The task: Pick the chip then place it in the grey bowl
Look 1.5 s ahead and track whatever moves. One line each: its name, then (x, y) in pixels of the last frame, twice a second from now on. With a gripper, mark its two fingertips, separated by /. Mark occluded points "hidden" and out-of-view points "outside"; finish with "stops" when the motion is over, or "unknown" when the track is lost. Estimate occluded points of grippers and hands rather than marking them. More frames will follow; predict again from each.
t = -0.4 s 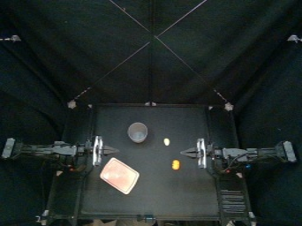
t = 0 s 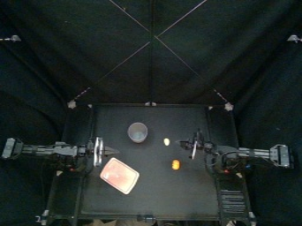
left gripper: (119, 152)/(119, 151) (119, 148)/(119, 147) stops
right gripper: (175, 142)/(175, 142) (174, 137)/(175, 139) (167, 138)/(169, 141) (163, 139)/(165, 142)

